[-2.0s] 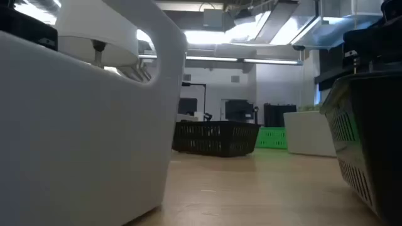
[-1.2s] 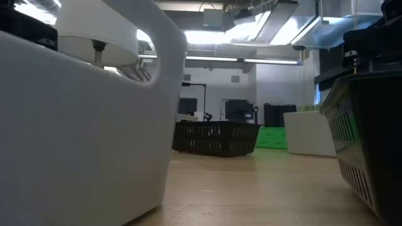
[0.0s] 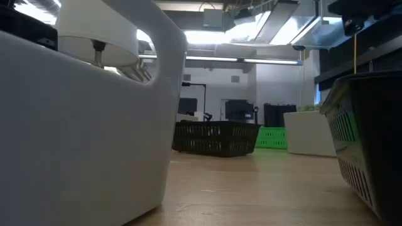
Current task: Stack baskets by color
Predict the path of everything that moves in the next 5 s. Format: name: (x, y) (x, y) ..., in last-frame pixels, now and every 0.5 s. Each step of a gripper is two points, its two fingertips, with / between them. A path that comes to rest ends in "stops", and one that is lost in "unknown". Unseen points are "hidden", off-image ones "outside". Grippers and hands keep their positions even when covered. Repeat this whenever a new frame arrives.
white plastic basket with handles: (315, 134) (315, 134) (315, 134) (315, 134) (315, 134) (315, 134) (315, 134) (310, 130) (290, 97) (238, 63) (192, 71)
robot's left gripper: (48, 23)/(48, 23) (48, 23)/(48, 23) outside outside outside outside outside outside outside outside outside
robot's right gripper: (326, 9)/(326, 10) (306, 3)/(306, 4) outside/(300, 4) (326, 31)/(332, 40) (317, 70)/(324, 74) (306, 93)/(312, 95) (313, 120)/(318, 121) (310, 136)/(311, 136) (276, 92)/(276, 92) (207, 43)/(207, 43) (177, 46)/(177, 46)

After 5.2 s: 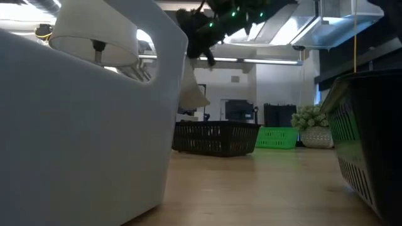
white plastic basket with handles: (180, 82) (189, 92) (209, 75) (215, 66) (210, 70) (208, 79) (208, 88) (202, 93) (191, 103) (184, 109) (184, 109)
white plastic basket with handles: (173, 130) (184, 130) (190, 130) stops
robot's left gripper: outside outside outside outside outside outside outside outside outside outside (107, 3)/(107, 3)
robot's right gripper: (171, 58)/(171, 58) (174, 76)/(174, 76) (193, 50)/(193, 50) (199, 48)/(199, 48) (192, 45)/(192, 45) (196, 65)/(196, 65) (195, 71)/(195, 71) (194, 71)/(196, 73) (189, 61)/(190, 62) (183, 57)/(186, 60) (195, 67)/(197, 69)

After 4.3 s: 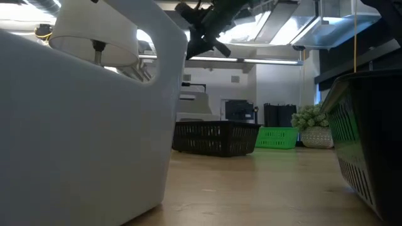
white plastic basket with handles: (184, 109) (184, 109) (184, 109) (184, 109) (184, 109) (185, 100) (184, 103) (184, 109) (183, 115) (180, 122) (180, 122)
white plastic basket with handles: (190, 130) (190, 130) (190, 130) (190, 130) (190, 130) (180, 129) stops
robot's left gripper: outside outside (109, 9)/(109, 9) (110, 14)/(110, 14) (110, 15)/(110, 15) stops
robot's right gripper: (184, 57)/(185, 58) (190, 64)/(194, 66) (199, 70)/(200, 71) (198, 86)/(199, 85) (197, 101)/(198, 99) (195, 88)/(195, 88) (195, 74)/(195, 74) (193, 97)/(193, 97) (196, 105)/(196, 106) (191, 98)/(192, 99) (195, 44)/(194, 46)

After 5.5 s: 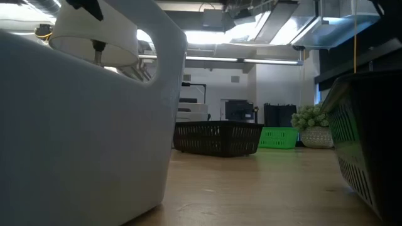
white plastic basket with handles: (79, 118) (79, 118) (79, 118) (79, 118) (79, 118) (81, 110) (99, 91) (131, 64) (162, 37) (174, 26) (177, 23)
robot's left gripper: (103, 15)/(100, 11) outside outside (71, 58)/(44, 53) (76, 110)/(53, 111) (71, 149)/(55, 153) (109, 95)/(109, 95) (156, 40)/(156, 40) (174, 27)/(174, 27) (170, 16)/(170, 16) (171, 12)/(171, 12)

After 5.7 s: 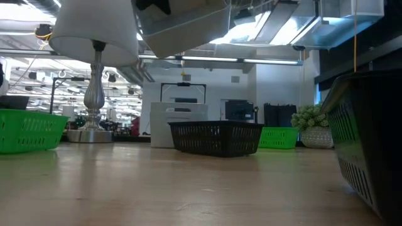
white plastic basket with handles: (182, 19) (183, 16) (184, 13) (184, 11) (174, 6) (178, 8) (181, 19) (180, 62) (182, 82) (183, 91) (182, 97)
robot's left gripper: (172, 7)/(172, 7) outside outside outside outside outside outside outside outside outside outside
robot's right gripper: outside outside outside outside outside (221, 8)/(221, 8) (221, 19)/(222, 19) (213, 64)/(213, 64) (215, 82)/(215, 82) (209, 87)/(210, 87) (211, 92)/(211, 92)

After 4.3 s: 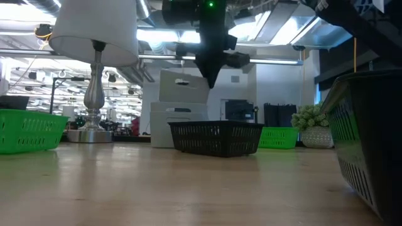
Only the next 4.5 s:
white plastic basket with handles: (183, 90) (182, 94) (181, 103) (182, 112) stops
robot's left gripper: outside outside outside outside outside outside outside outside (32, 19)/(25, 10) (60, 24)/(56, 17)
robot's right gripper: (211, 86)/(211, 87) (210, 89)/(211, 89) (210, 97)/(210, 97) (208, 97)/(212, 97) (205, 94)/(210, 95) (205, 56)/(210, 57) outside outside outside (242, 13)/(245, 15)

